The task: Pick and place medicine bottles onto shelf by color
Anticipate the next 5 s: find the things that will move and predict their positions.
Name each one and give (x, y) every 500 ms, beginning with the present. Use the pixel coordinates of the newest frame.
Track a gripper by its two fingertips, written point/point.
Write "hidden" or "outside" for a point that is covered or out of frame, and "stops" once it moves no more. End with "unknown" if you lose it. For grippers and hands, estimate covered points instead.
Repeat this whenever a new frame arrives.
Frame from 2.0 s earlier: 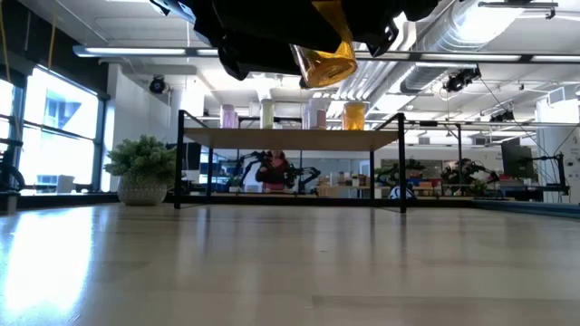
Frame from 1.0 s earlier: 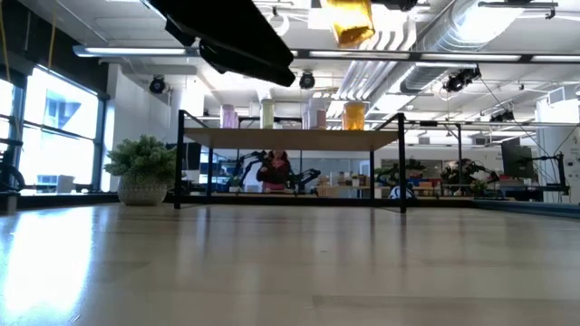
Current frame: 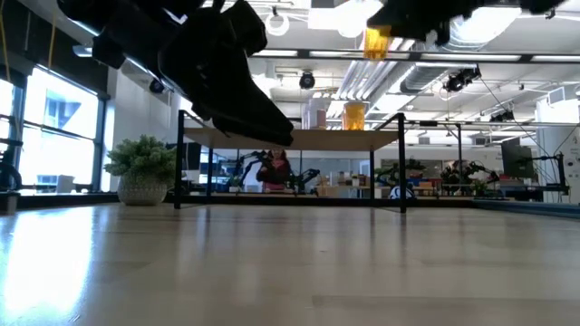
orange medicine bottle: (377, 40) (372, 99) (364, 114) (361, 114) stops
robot's left gripper: (293, 141)/(293, 131) (300, 108)/(301, 92) (297, 108)/(297, 93) (297, 108)/(297, 93) (297, 108)/(297, 93) (297, 109)/(297, 94) (297, 109)/(297, 95) (297, 109)/(297, 95) (296, 111)/(296, 96) stops
robot's right gripper: (367, 18)/(378, 28) (358, 86)/(368, 93) (352, 103)/(365, 107) (352, 103)/(364, 108) (349, 105)/(362, 110) (348, 106)/(362, 110) (338, 110)/(354, 113) (340, 111)/(357, 113) (347, 98)/(364, 101) (358, 76)/(374, 83) (399, 68)/(404, 92)

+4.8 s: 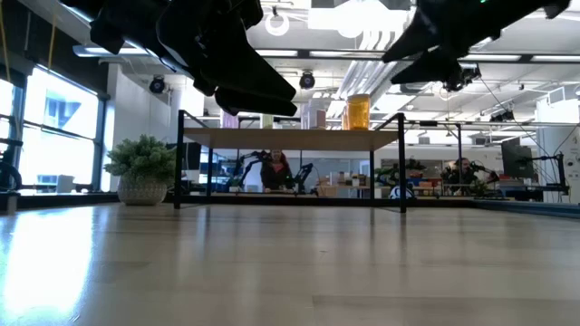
robot's left gripper: (296, 111)/(296, 97) (261, 121)/(257, 107) (218, 87)/(208, 71) (203, 66)/(195, 49) (206, 93)/(198, 80) (202, 100)/(193, 88) (206, 95)/(197, 83) stops
robot's right gripper: (378, 62)/(388, 81) (422, 59)/(423, 90) outside/(403, 31) outside/(374, 11) (319, 31)/(336, 45) (287, 57)/(305, 70) (285, 84)/(293, 89) (291, 94)/(294, 96) (296, 105)/(299, 107) (299, 106)/(301, 108) (301, 106)/(304, 108)

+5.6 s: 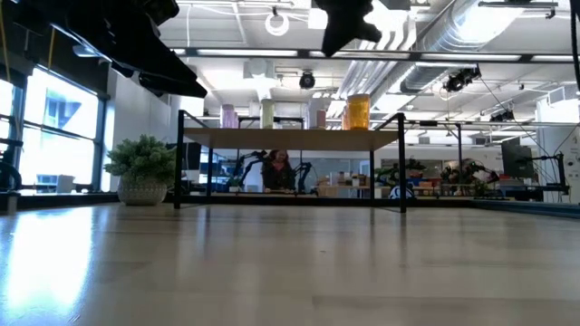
pink medicine bottle: hidden hidden hidden hidden hidden hidden hidden (546, 198) (462, 140) (340, 37) (285, 13)
robot's left gripper: (207, 93)/(198, 81) (207, 93)/(198, 81) (207, 93)/(198, 81) (207, 93)/(198, 81) (207, 93)/(198, 81) (206, 94)/(198, 80) (206, 94)/(198, 80) (206, 94)/(198, 80) (208, 90)/(201, 75) (214, 74)/(204, 54) (240, 50)/(230, 23)
robot's right gripper: (320, 56)/(323, 58) (371, 43)/(372, 44) (432, 65)/(432, 66) (528, 94)/(529, 95) outside outside outside outside (466, 161)/(469, 171) (334, 54)/(334, 66) (274, 4)/(275, 16)

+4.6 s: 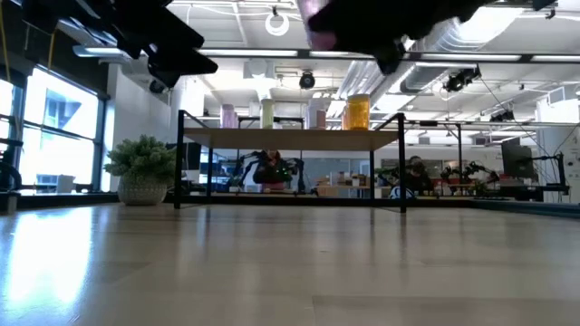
pink medicine bottle: (317, 16) (277, 13) (266, 42) (260, 52) (260, 49) (259, 48) (258, 49) (258, 49) (257, 50) (250, 44) (231, 72)
robot's left gripper: (217, 68)/(205, 46) (245, 47)/(237, 19) (258, 54)/(246, 25) (263, 45)/(254, 16) (266, 37)/(260, 7) (266, 41)/(262, 12) (265, 46)/(264, 25) (265, 36)/(264, 24) (265, 34)/(263, 22) (256, 28)/(255, 16) (229, 56)/(235, 52)
robot's right gripper: (313, 33)/(314, 45) (266, 19)/(268, 29) (251, 67)/(255, 76) (250, 69)/(254, 77) (248, 63)/(252, 72) (247, 59)/(251, 68) (247, 60)/(251, 69) (246, 60)/(249, 69) (245, 57)/(250, 71) (262, 39)/(268, 61) outside

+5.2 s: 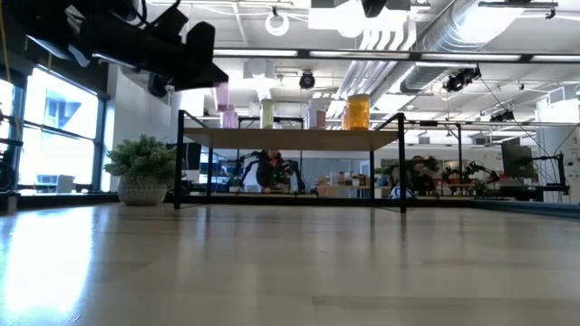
pink medicine bottle: (221, 94) (222, 112) stops
robot's left gripper: (220, 79)/(226, 76) (222, 100)/(229, 98) (221, 102)/(228, 99) (218, 104)/(229, 100) (217, 91)/(232, 86) (223, 47)/(231, 33) outside (165, 34)/(160, 14) (159, 74)/(157, 61) (158, 89)/(159, 79) (160, 96)/(161, 87)
robot's right gripper: outside outside outside outside outside outside outside outside (461, 21)/(449, 39) (459, 71)/(453, 84) (455, 72)/(455, 85)

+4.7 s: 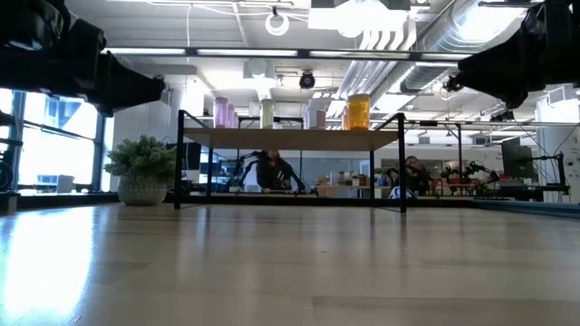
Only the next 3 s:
robot's right gripper: (457, 68)/(454, 81) (455, 80)/(455, 89) stops

